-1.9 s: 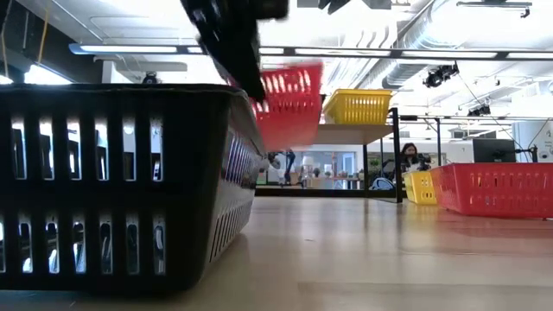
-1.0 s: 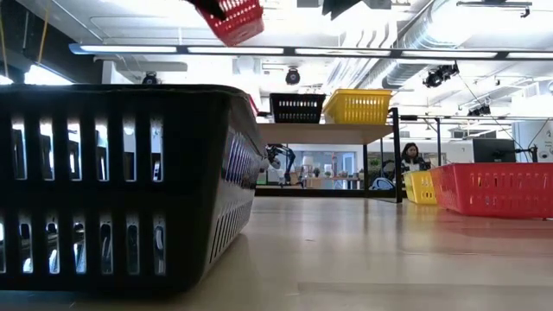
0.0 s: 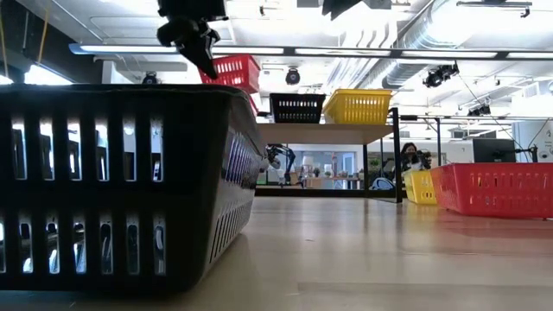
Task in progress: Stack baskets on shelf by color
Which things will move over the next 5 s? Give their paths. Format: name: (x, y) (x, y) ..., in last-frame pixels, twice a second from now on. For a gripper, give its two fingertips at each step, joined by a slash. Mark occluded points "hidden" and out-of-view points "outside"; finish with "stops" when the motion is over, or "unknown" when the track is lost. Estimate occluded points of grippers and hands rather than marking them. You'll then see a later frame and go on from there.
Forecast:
red plastic basket: (228, 75) (227, 82) (227, 85) (226, 87) (226, 97) (226, 106) stops
robot's left gripper: (214, 78)/(214, 78) (212, 87)/(212, 87) (213, 87)/(213, 87) (213, 87)/(212, 88) (215, 87)/(212, 88) (214, 78)/(211, 79) (220, 50)/(220, 48) stops
robot's right gripper: (324, 17)/(330, 21) (323, 17)/(330, 21) (323, 17)/(330, 21) (323, 17)/(330, 21) (324, 17)/(330, 21) (326, 18)/(332, 22) (363, 18)/(368, 21) (395, 48)/(400, 51) (417, 84)/(422, 88) (439, 133)/(446, 135) (449, 152)/(453, 150)

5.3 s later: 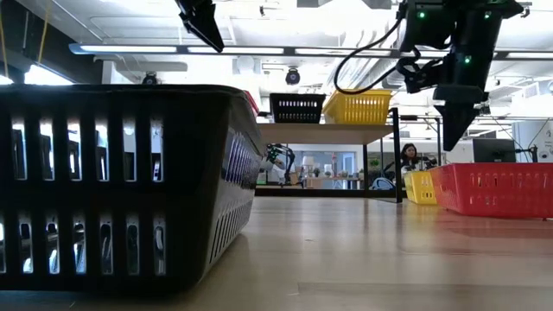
yellow plastic basket: (441, 187) (441, 187) (441, 187) (451, 175) (462, 146) (445, 100) (410, 92) (376, 84) (357, 82) (359, 86) (359, 89)
robot's right gripper: (446, 152)/(448, 149) (444, 165)/(445, 161) (450, 184)/(451, 178) (454, 182)/(454, 182) (458, 142)/(459, 142) (435, 76)/(435, 76) (386, 38)/(386, 38) (365, 67)/(365, 67) (369, 80)/(369, 80) stops

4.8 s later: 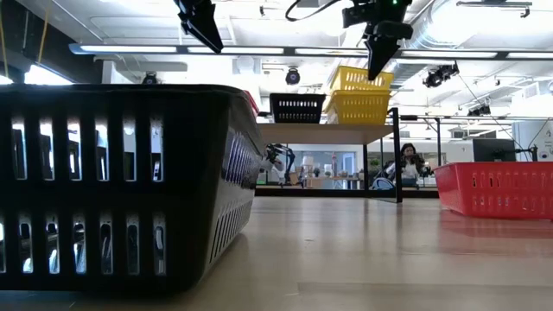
yellow plastic basket: (359, 86) (358, 93) (358, 97) (358, 101) stops
black plastic basket: (123, 185) (123, 185) (123, 185) (123, 185) (123, 185) (123, 185) (123, 185) (122, 185) (122, 186) (121, 187) (154, 171)
robot's left gripper: (217, 52)/(219, 49) (217, 52)/(219, 49) (221, 45)/(223, 37) (216, 1)/outside outside outside (134, 25)/outside (81, 91)/(92, 76) (75, 149)/(94, 148) (89, 188)/(101, 193) (121, 186)/(122, 186)
robot's right gripper: (371, 81)/(370, 81) (368, 74)/(367, 73) (363, 49)/(364, 49) (357, 37)/(362, 40) (355, 26)/(360, 30) (355, 17)/(360, 22) (356, 15)/(361, 20) (364, 8)/(369, 14) (368, 0)/(372, 7) outside outside

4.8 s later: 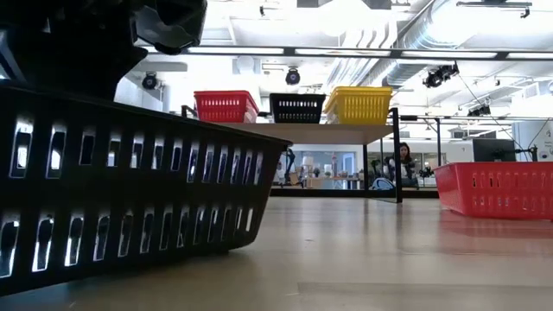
black plastic basket: (121, 187) (203, 146) (285, 104) (366, 62) (375, 56) (382, 47) (400, 19) (410, 14) (412, 21) (439, 23) (464, 14)
robot's left gripper: (110, 187)/(111, 187) (186, 146)/(186, 146) (281, 111)/(281, 110) (320, 101)/(320, 101) (326, 100)/(327, 100) (346, 82)/(346, 82) (347, 74)/(347, 74) (364, 50)/(364, 50) (359, 57)/(364, 52) (355, 54)/(370, 34) (325, 26)/(337, 7)
robot's right gripper: outside outside outside outside outside outside/(376, 7) outside/(398, 13) (416, 4)/(408, 14) (415, 8)/(415, 8) outside outside

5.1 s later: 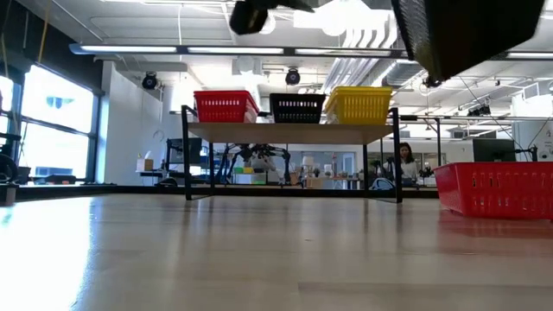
black plastic basket: (468, 12) (396, 0) (338, 3) (308, 20) (299, 50) (293, 69) (295, 80) (295, 86) (295, 88) (295, 82) (296, 81)
robot's left gripper: (316, 20)/(328, 0) outside outside outside outside outside stops
robot's right gripper: outside outside outside (300, 21)/(300, 21) (292, 58)/(292, 58) (290, 76)/(290, 76) (290, 92)/(290, 92) (291, 93)/(291, 93) (292, 94)/(292, 94) (291, 91)/(290, 90) (294, 86)/(292, 85)

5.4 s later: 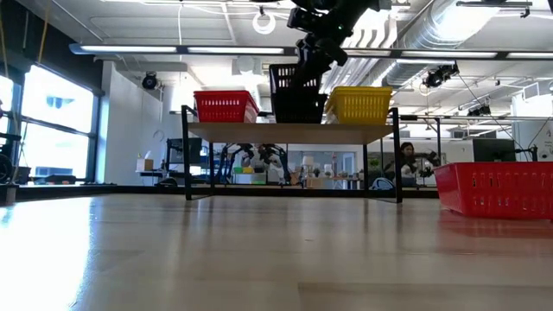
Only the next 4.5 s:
black plastic basket: (296, 85) (296, 86) (299, 104) stops
robot's left gripper: outside outside outside outside (225, 3)/outside (223, 5)/outside (221, 7)/(225, 1) (226, 15)/(230, 9) (227, 16)/(232, 10) (232, 4)/outside
robot's right gripper: (293, 88)/(291, 86) (295, 89)/(292, 87) (299, 90)/(297, 88) (299, 71)/(298, 71) (314, 50)/(318, 57) (366, 53)/(373, 55) (436, 88)/(446, 88) (486, 118)/(505, 118) (516, 166)/(540, 165) (519, 192)/(521, 192)

